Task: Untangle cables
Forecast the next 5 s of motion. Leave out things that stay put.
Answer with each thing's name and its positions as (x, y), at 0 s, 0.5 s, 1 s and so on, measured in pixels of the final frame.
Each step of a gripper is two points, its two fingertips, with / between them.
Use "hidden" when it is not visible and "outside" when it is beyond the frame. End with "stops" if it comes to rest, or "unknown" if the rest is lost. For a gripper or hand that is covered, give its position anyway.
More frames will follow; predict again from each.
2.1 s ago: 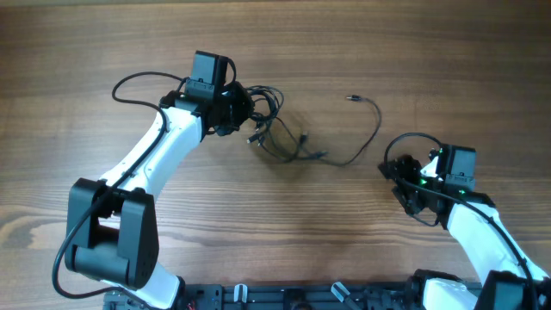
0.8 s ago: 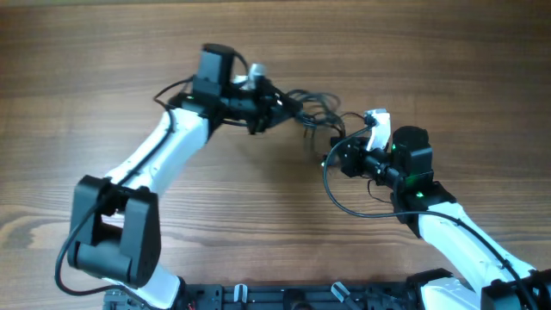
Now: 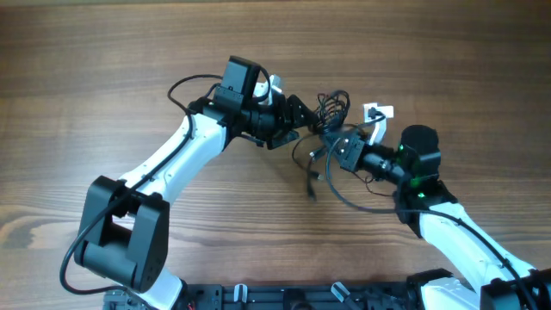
thin black cable: (325, 129) (310, 134) (281, 137) (281, 138) (282, 138) (282, 138) (279, 134) (315, 119) (379, 100) (436, 127) (417, 156)
thick black cable: (321, 134) (310, 136) (281, 142) (280, 140) (281, 139) (281, 139) (279, 137) (280, 135) (285, 134) (291, 137) (283, 140)
coiled black cable: (343, 136) (331, 142) (309, 141) (306, 138) (304, 138) (303, 138) (300, 135) (298, 136) (297, 141) (295, 140) (293, 138)
robot's left gripper: (300, 135)/(318, 120) (298, 126)/(312, 118) (253, 106)/(253, 106) (227, 109)/(246, 97) (209, 128)/(234, 100) (198, 135)/(223, 105) (195, 136)/(220, 106) (243, 138)/(270, 123) (255, 151)/(262, 148) (248, 152)/(258, 147) (247, 151)/(253, 147)
robot's right gripper: (322, 134)/(322, 134) (310, 150)/(310, 150) (311, 162)/(330, 162) (316, 126)/(334, 128) (261, 118)/(289, 107) (248, 122)/(271, 108) (257, 117)/(258, 117) (242, 77)/(242, 77) outside outside outside

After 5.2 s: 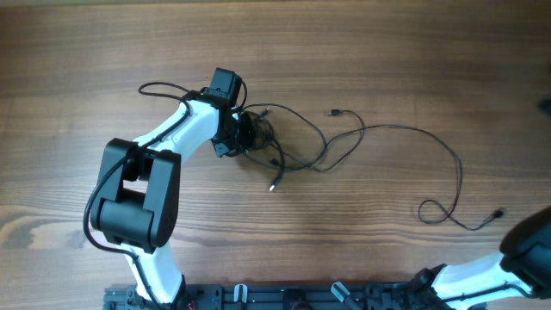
thick black cable: (279, 140) (279, 139) (279, 138) (278, 137) (278, 137) (270, 136) (271, 127) (270, 126) (264, 126) (257, 124) (257, 128)
coiled black cable: (293, 138) (293, 138) (293, 138) (293, 138) (293, 139) (290, 135) (288, 125) (286, 121) (279, 119) (274, 117) (274, 120)
robot's left gripper: (247, 149)/(254, 146) (247, 147)/(253, 144) (246, 147)/(254, 143) (249, 145)/(250, 144) (262, 148)/(262, 148) (240, 147)/(240, 147) (245, 112)/(245, 112) (244, 103)/(244, 103) (231, 106)/(231, 106) (224, 100)/(224, 100) (223, 109)/(223, 109)
robot's right gripper: (548, 100)/outside (327, 118)/(349, 127) (324, 126)/(344, 142) (329, 130)/(340, 143) (330, 135)/(331, 135) (543, 102)/(546, 108) (397, 114)/(419, 135) (304, 119)/(318, 139) (289, 114)/(302, 138) (297, 121)/(303, 131) (302, 129)/(302, 129)

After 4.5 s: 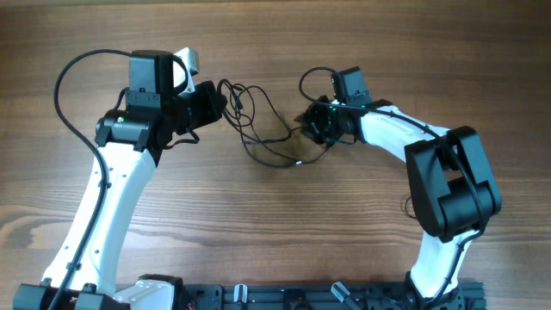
thin black cable: (403, 158) (399, 158) (479, 173) (517, 183) stops
thick black cable: (257, 124) (257, 128) (248, 133) (249, 133) (254, 132) (259, 134) (261, 134) (267, 130) (295, 116) (322, 102) (359, 92)
coiled black cable: (274, 117) (274, 121) (263, 133) (264, 132) (274, 131) (277, 132) (276, 132) (275, 132) (275, 135) (275, 138) (276, 142)
robot's left gripper: (224, 100)/(224, 100) (221, 112)/(221, 112) (207, 130)/(207, 130) (207, 129)/(207, 129) (227, 116)/(227, 116) (228, 116)/(228, 116) (215, 131)/(236, 115) (209, 149)/(228, 131) (218, 157)/(230, 137) (235, 150)/(235, 149) (204, 155)/(205, 155)
robot's right gripper: (296, 121)/(302, 131) (309, 128)/(309, 128) outside (544, 144)/outside (328, 126)/(356, 124) (250, 172)/(259, 138) (250, 133)/(251, 133) (279, 116)/(279, 116) (280, 117)/(280, 117) (285, 120)/(285, 120) outside

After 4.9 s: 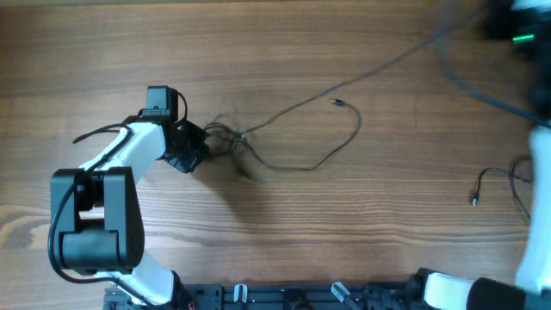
thick black cable: (344, 90) (418, 97) (491, 103) (489, 90) (490, 86) (492, 74) (502, 79) stops
coiled black cable: (275, 141) (276, 145) (277, 148) (288, 152) (288, 152) (290, 151) (299, 144) (305, 141) (305, 135) (298, 123) (288, 126)
robot's left gripper: (207, 154)/(207, 154) (195, 155)/(195, 155) (218, 152)/(218, 152) (241, 150)/(242, 150) (240, 150)/(241, 149) (239, 148)/(239, 148) (286, 110)/(289, 109) (230, 141)/(255, 118) (211, 147)/(236, 122) stops
robot's right gripper: outside outside (528, 51)/outside (495, 102)/(522, 133) (496, 133)/(518, 163) outside (489, 50)/(523, 78) (332, 132)/(368, 142) (339, 142)/(339, 142) (312, 79)/(312, 79) (281, 110)/(306, 94)

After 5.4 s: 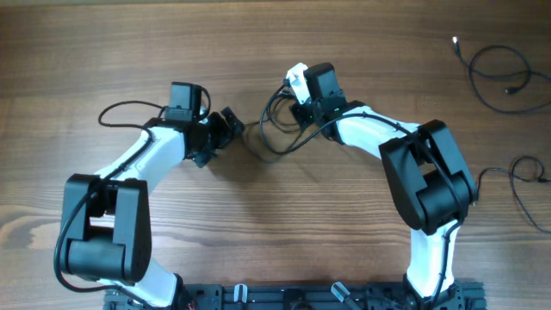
coiled black cable: (284, 122) (329, 107) (374, 92) (410, 79) stops
robot's left gripper: (216, 151)/(244, 128) (233, 153)/(265, 135) (243, 151)/(275, 135) stops
robot's right gripper: (300, 99)/(300, 99) (423, 59)/(423, 58) (452, 12)/(503, 8) (474, 29)/(545, 22) (455, 156)/(537, 138) (452, 251)/(549, 227) (460, 231)/outside (403, 179)/(468, 155) (379, 167)/(425, 152) stops

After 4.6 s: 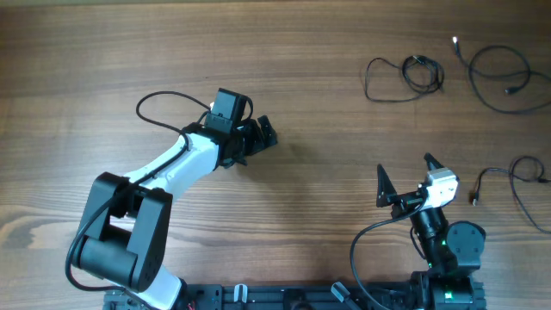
robot's left gripper: (243, 151)/(275, 135) (243, 151)/(275, 135) (243, 151)/(275, 135) (243, 151)/(275, 135) (243, 151)/(275, 135) (243, 151)/(275, 135) (243, 152)/(275, 136) (226, 133)/(264, 128) (168, 154)/(209, 152) (166, 172)/(207, 175) (147, 163)/(192, 162)
robot's right gripper: (380, 165)/(424, 155) (380, 165)/(424, 155) (383, 164)/(429, 153) (386, 163)/(434, 153) (396, 159)/(445, 155) stops

